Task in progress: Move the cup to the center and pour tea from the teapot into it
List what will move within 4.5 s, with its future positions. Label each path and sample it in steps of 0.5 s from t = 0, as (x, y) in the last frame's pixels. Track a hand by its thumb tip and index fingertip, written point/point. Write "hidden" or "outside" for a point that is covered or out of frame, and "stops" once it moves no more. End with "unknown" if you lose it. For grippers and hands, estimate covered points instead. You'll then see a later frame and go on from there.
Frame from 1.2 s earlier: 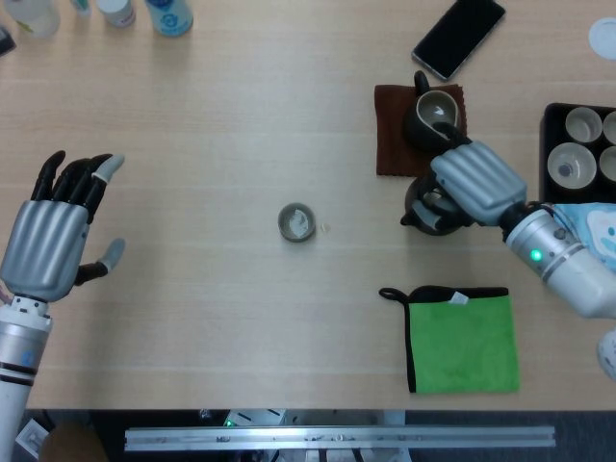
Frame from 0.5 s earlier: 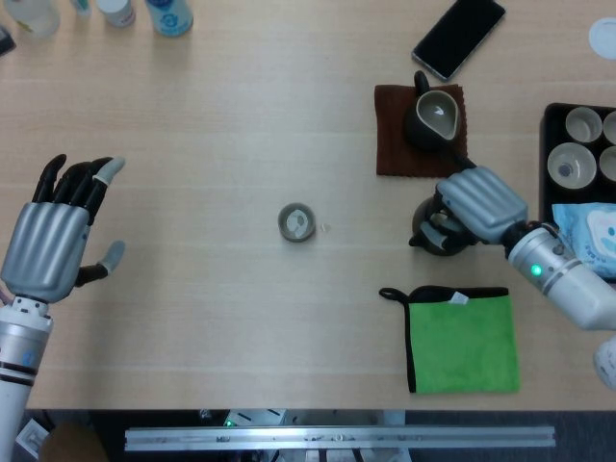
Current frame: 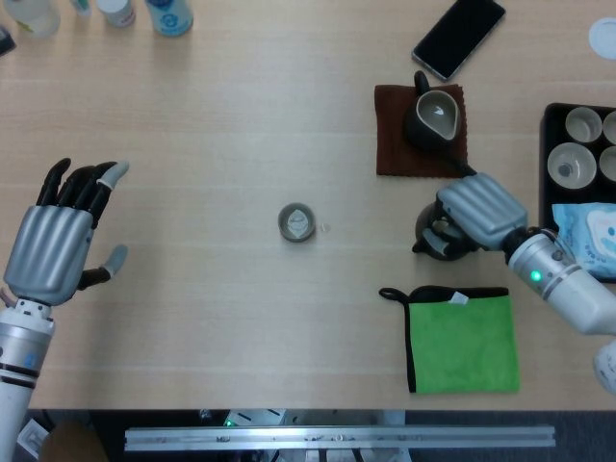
left robot hand: (123, 247)/(126, 165) (125, 248)/(128, 166) (126, 248)/(130, 166) (128, 248)/(133, 167) (128, 247)/(132, 166) (125, 247)/(130, 165) (121, 244)/(124, 161) (104, 233)/(104, 148) (69, 232)/(59, 147) (42, 244)/(29, 159)
right robot hand: (425, 231)/(437, 224) (425, 236)/(437, 227) (424, 261)/(435, 227) (426, 264)/(437, 226) (426, 259)/(429, 220) (429, 259)/(423, 210) (438, 250)/(412, 180) (516, 207)/(493, 123) outside outside

